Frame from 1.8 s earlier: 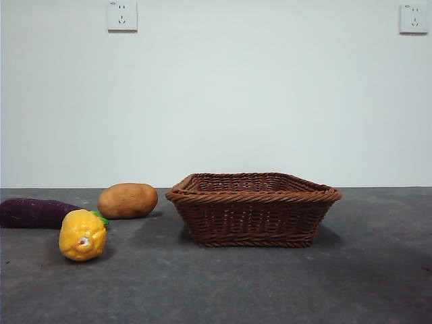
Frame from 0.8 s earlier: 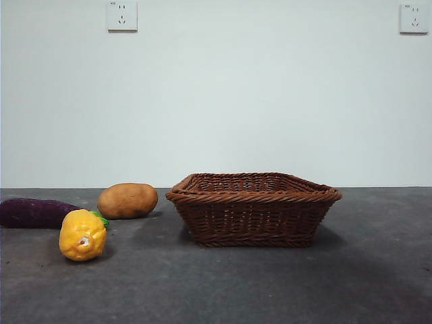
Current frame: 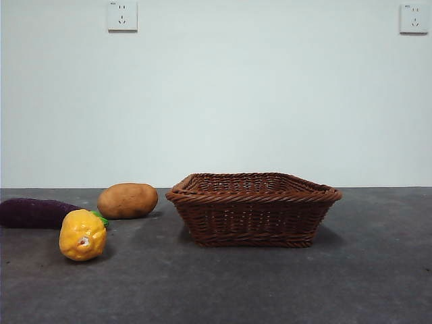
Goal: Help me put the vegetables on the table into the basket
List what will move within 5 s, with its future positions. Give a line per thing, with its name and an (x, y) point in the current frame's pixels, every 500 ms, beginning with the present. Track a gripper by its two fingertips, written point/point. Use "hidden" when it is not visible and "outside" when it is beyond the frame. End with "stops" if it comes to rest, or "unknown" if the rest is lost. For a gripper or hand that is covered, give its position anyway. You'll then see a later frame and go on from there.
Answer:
brown wicker basket: (253, 209) (253, 209) (253, 209) (253, 209) (253, 209) (260, 190) (285, 110) (312, 32) (312, 33) (314, 34) (315, 53)
bumpy yellow gourd: (82, 235) (82, 235) (82, 235) (82, 235) (82, 235) (82, 235) (82, 235) (82, 235) (82, 235) (82, 235) (87, 151)
left gripper: outside outside outside outside outside outside (18, 123)/(69, 93) (20, 208)/(105, 194) (35, 228)/(110, 218) (54, 237)/(111, 233) (71, 149)/(110, 149)
right gripper: outside outside outside (300, 76)/(350, 109) (293, 148)/(323, 165) (289, 174)/(302, 178) (306, 84)/(312, 86) (335, 3)/(341, 4) (335, 3)/(342, 4) (337, 3)/(343, 5) (335, 26)/(341, 27)

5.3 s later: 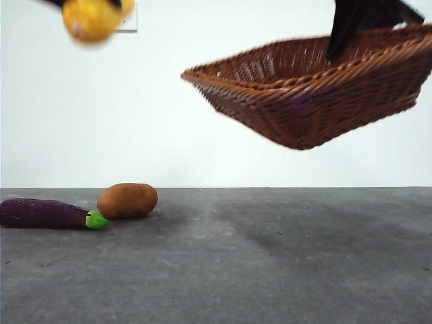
brown wicker basket: (315, 84) (252, 117) (237, 115) (263, 103) (316, 59) (329, 37) (329, 42) (328, 43) (320, 70) (292, 117) (261, 123)
bumpy yellow gourd: (97, 12) (163, 31) (226, 87) hidden hidden hidden (329, 33) (331, 34) (331, 34) hidden hidden
brown potato: (128, 200) (128, 200) (128, 200) (128, 200) (128, 200) (128, 200) (127, 200) (123, 195) (114, 114) (142, 16) (213, 65)
left gripper: (76, 14)/(119, 9) outside (202, 99)/(245, 88) (170, 73)/(215, 54) (115, 70)/(140, 65) (121, 144)/(140, 151) (124, 189)/(139, 197) (122, 197)/(133, 204) (118, 188)/(130, 195) outside (204, 68)/(225, 69)
right gripper: (329, 61)/(335, 62) (267, 90)/(274, 90) (255, 84)/(262, 84) (277, 76)/(284, 76) (328, 34)/(334, 34) (344, 9)/(350, 9) (343, 14)/(350, 14) (344, 15)/(350, 15) (333, 45)/(340, 45) (303, 97)/(310, 97) (276, 103)/(283, 103)

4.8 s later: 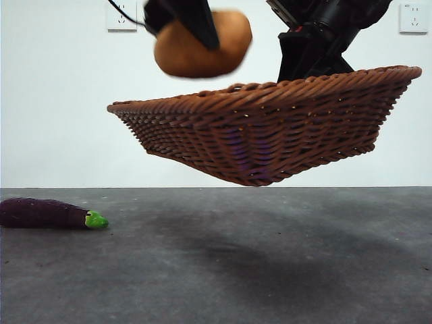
brown wicker basket: (265, 122) (255, 124) (263, 119) (272, 117) (277, 118) (271, 117) (268, 116) (266, 113) (265, 111) (265, 111) (269, 116)
brown potato: (203, 45) (230, 100) (235, 99) (243, 98) (251, 97) (250, 97) (248, 96) (247, 92) (246, 90) (246, 90) (247, 95)
purple eggplant: (50, 214) (50, 214) (50, 214) (50, 214) (50, 214) (50, 214) (51, 213) (36, 216) (27, 219) (19, 220) (37, 191)
left gripper: (194, 49)/(215, 49) (217, 99)/(239, 100) (101, 60)/(127, 55) (23, 81)/(63, 71) (12, 166)/(72, 157) (15, 196)/(77, 190) (13, 199)/(76, 193) (7, 172)/(46, 169) (0, 186)/(14, 186) (2, 221)/(6, 225) (28, 190)/(42, 191)
right gripper: (278, 103)/(285, 103) (273, 103)/(280, 103) (279, 98)/(286, 98) (285, 94)/(292, 94) (289, 93)/(295, 93) (285, 90)/(292, 90) (282, 89)/(289, 89) (281, 87)/(288, 87) (281, 86)/(288, 86) (281, 86)/(288, 86) (283, 91)/(290, 91)

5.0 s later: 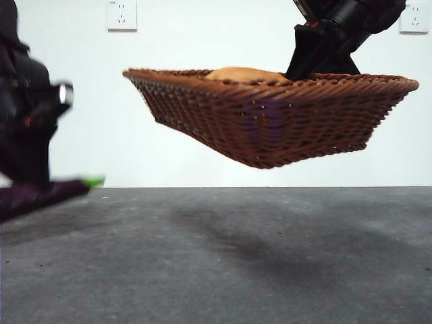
brown wicker basket: (269, 114) (264, 168) (212, 156) (201, 169) (277, 137) (348, 173) (371, 210) stops
bumpy yellow gourd: hidden hidden (225, 146) (209, 158) hidden hidden hidden hidden hidden hidden hidden
brown potato: (248, 92) (233, 145) (182, 131) (174, 141) (241, 117) (312, 162) (341, 197) stops
purple eggplant: (35, 198) (73, 12) (158, 111) (144, 138) (243, 127) (315, 166) (342, 197) stops
left gripper: (28, 190)/(42, 191) outside (155, 107)/(172, 111) (155, 87)/(165, 77) outside outside outside outside outside outside outside
right gripper: (283, 89)/(290, 89) (272, 130)/(279, 130) (238, 124)/(246, 124) (228, 126)/(236, 126) (299, 115)/(305, 116) (363, 152)/(369, 154) (390, 186)/(400, 190) (386, 146)/(417, 161) (383, 122)/(427, 144) outside outside

